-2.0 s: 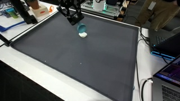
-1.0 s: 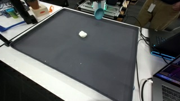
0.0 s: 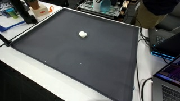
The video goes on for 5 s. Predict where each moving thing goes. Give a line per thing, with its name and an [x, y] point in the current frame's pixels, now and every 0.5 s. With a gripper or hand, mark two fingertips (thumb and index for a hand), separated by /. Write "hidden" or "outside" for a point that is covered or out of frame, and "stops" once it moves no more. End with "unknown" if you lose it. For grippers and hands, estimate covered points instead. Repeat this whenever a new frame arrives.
teal scoop with black grip: [105, 5] [117, 9] [169, 13] hidden hidden [177, 13] hidden hidden hidden hidden hidden
human hand: outside [106, 2]/[106, 8] [157, 11]/[156, 18] [174, 11]/[172, 16] outside [171, 11]/[169, 18] [170, 11]/[168, 18] [170, 11]/[167, 17] [169, 11]/[166, 17] stops
gripper: outside outside outside [72, 11]/[85, 14] [74, 15]/[86, 18] [75, 22]/[87, 25] [82, 25]/[94, 26] [78, 26]/[89, 27] [78, 26]/[89, 27] [79, 26]/[89, 25] [79, 25]/[89, 23]

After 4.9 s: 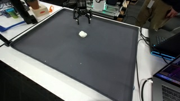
gripper: [80, 25]/[89, 24] [79, 24]/[89, 23] [80, 25]/[90, 24] [80, 25]/[91, 23] [82, 23]/[93, 22] [83, 22]/[94, 22] [83, 24]/[94, 26] [81, 23]/[92, 26] [83, 25]/[92, 28] [82, 21]/[92, 24] [77, 11]/[87, 15]

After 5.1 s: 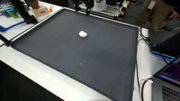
gripper: [77, 12]/[87, 15] [74, 10]/[84, 15] [75, 16]/[85, 21] [75, 19]/[85, 25] [73, 19]/[84, 25] [72, 19]/[84, 25] [71, 20]/[83, 26] [71, 24]/[83, 30] [74, 28]/[84, 34] [74, 28]/[84, 34] [75, 27]/[85, 33]

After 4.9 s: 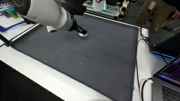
teal scoop with black grip: hidden hidden hidden hidden hidden hidden [174, 16] [174, 16] hidden [176, 17] [177, 19]
human hand: [172, 12]/[169, 19] [172, 12]/[169, 19] [172, 12]/[169, 19] [172, 12]/[169, 19] [172, 12]/[169, 19] [169, 12]/[166, 19] [166, 12]/[163, 19] [166, 13]/[163, 19] outside [168, 14]/[165, 21] [171, 16]/[167, 23]
gripper: [74, 26]/[84, 32] [76, 29]/[85, 34] [74, 31]/[84, 36] [73, 32]/[83, 38] [74, 34]/[84, 39] [74, 33]/[84, 39] [74, 32]/[84, 37] [76, 33]/[85, 39] [76, 30]/[84, 36] [76, 25]/[85, 31] [80, 16]/[91, 20]

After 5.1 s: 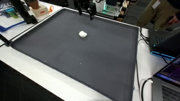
teal scoop with black grip: [177, 20] hidden [157, 4] hidden [142, 4] [117, 10] [117, 4] [116, 2] [116, 2] [116, 2] [110, 2]
human hand: [172, 17]/[168, 23] outside [151, 6]/[151, 8] outside outside [115, 4]/[113, 10] outside outside outside [154, 3]/[157, 4] outside
gripper: [81, 15]/[91, 19] [81, 14]/[91, 19] [84, 11]/[96, 14] [86, 3]/[97, 5] [86, 3]/[97, 5] outside outside outside outside outside outside

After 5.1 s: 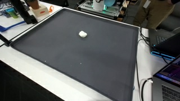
teal scoop with black grip: [109, 2] [102, 3] [99, 7] [90, 13] [85, 17] [84, 22] [83, 25] [83, 27] [81, 29] [81, 29] [81, 27]
gripper: outside outside outside [83, 2]/[91, 3] [78, 10]/[85, 11] [78, 13]/[85, 14] [77, 18]/[84, 20] [77, 20]/[83, 22] [75, 24]/[80, 25] [74, 24]/[79, 25] [74, 22]/[79, 22]

